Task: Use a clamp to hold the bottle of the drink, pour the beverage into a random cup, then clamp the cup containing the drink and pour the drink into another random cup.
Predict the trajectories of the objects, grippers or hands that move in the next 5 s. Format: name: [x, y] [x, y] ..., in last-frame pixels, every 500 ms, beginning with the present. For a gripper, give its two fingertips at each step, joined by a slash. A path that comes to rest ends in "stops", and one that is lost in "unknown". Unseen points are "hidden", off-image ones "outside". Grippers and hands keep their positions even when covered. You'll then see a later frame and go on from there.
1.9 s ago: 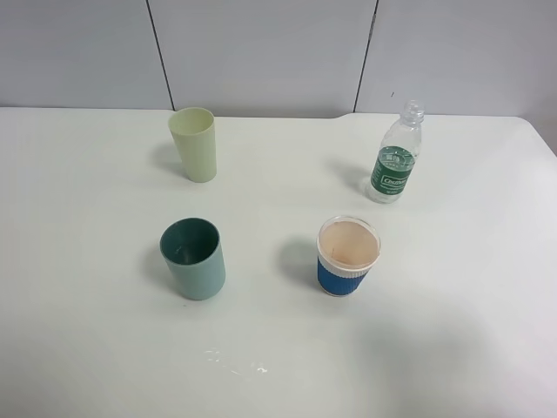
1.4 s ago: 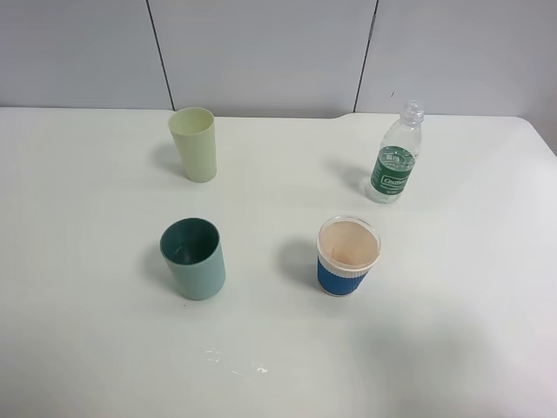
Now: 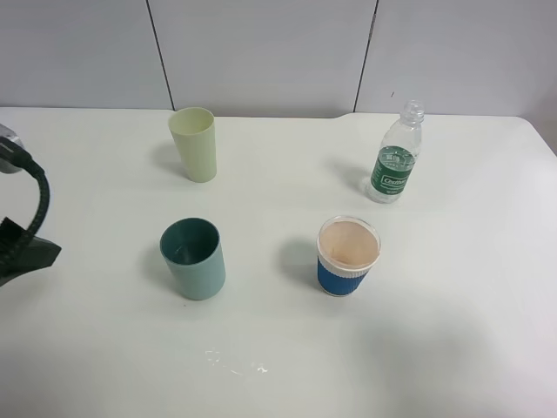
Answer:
black robot gripper: [61, 249]/[56, 244] [89, 273]/[84, 266] [123, 287]/[117, 280] [142, 292]/[136, 286] [152, 298]/[145, 291] [175, 304]/[141, 277] [197, 302]/[151, 259] [204, 314]/[159, 264] [204, 312]/[160, 263] [214, 297]/[170, 252] [223, 281]/[180, 240]

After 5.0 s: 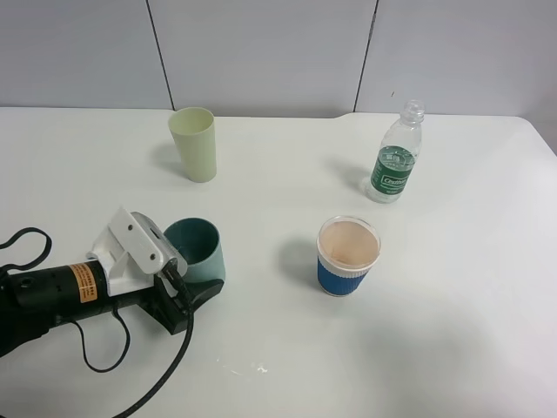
teal cup: [193, 259] [191, 253] [187, 242] [176, 209] [175, 185] [174, 162] [205, 158] [243, 159] [278, 162] [301, 172] [313, 176]
black robot gripper: [224, 281]/[180, 240] [221, 275]/[180, 240] [217, 264]/[178, 235] [209, 229]/[170, 202] [208, 205]/[171, 179] [207, 181]/[171, 155] [231, 181]/[196, 148] [261, 188]/[228, 146] [289, 197]/[256, 145] [309, 211]/[273, 150] [317, 217]/[283, 151]

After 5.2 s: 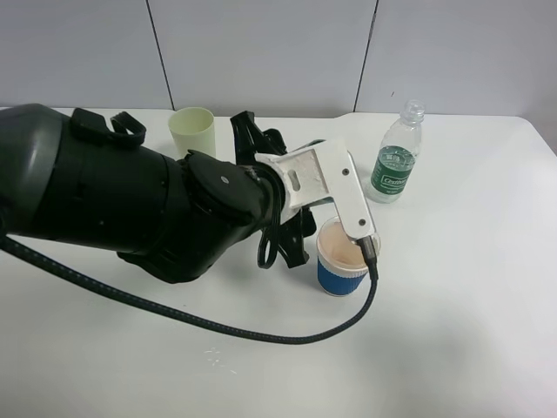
teal cup: [313, 176] [316, 170] [320, 166] [320, 161] [323, 155] [327, 150] [331, 146] [335, 141] [339, 136] [343, 130] [347, 124]
black robot gripper: [316, 216]/[284, 150] [315, 210]/[291, 136] [315, 206]/[299, 130] [312, 201]/[299, 124] [310, 196]/[301, 118] [311, 190]/[306, 112] [311, 185]/[312, 107] [312, 178]/[317, 102] [313, 170]/[323, 96] [315, 162]/[328, 89] [317, 153]/[334, 80]

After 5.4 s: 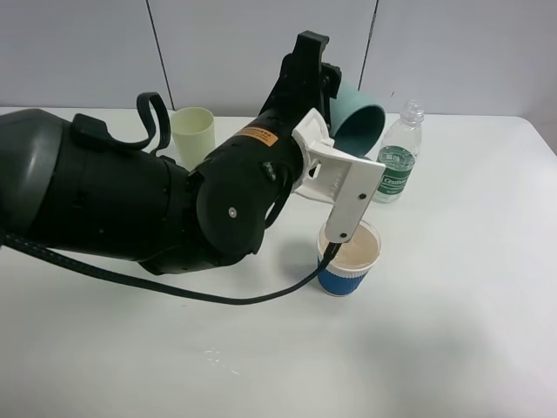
teal cup: [351, 118] [360, 109] [371, 94] [367, 101] [341, 117] [258, 111] [205, 136] [167, 164] [183, 197] [189, 218] [191, 223]
black robot gripper: [319, 145]/[339, 72] [324, 132]/[352, 58] [332, 114]/[367, 41] [331, 126]/[358, 51] [332, 163]/[315, 85] [272, 148]/[227, 97] [228, 162]/[185, 124] [198, 181]/[157, 154] [212, 216]/[174, 188] [217, 238]/[179, 210] [214, 247]/[174, 216]

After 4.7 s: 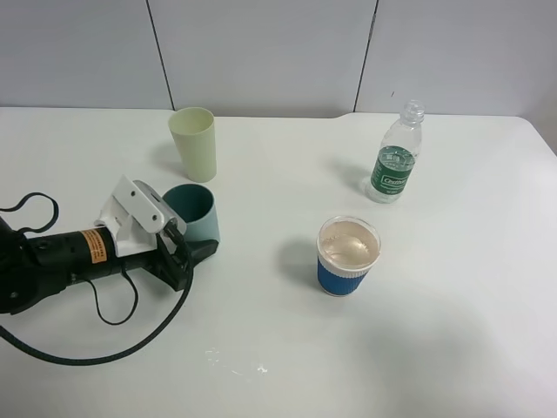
black robot gripper: [218, 243]/[180, 215] [212, 249]/[171, 217] [205, 254]/[162, 219] [198, 260]/[154, 220] [163, 196]/[103, 160] [85, 127]/[40, 98] [4, 77]/[0, 50] outside outside outside outside

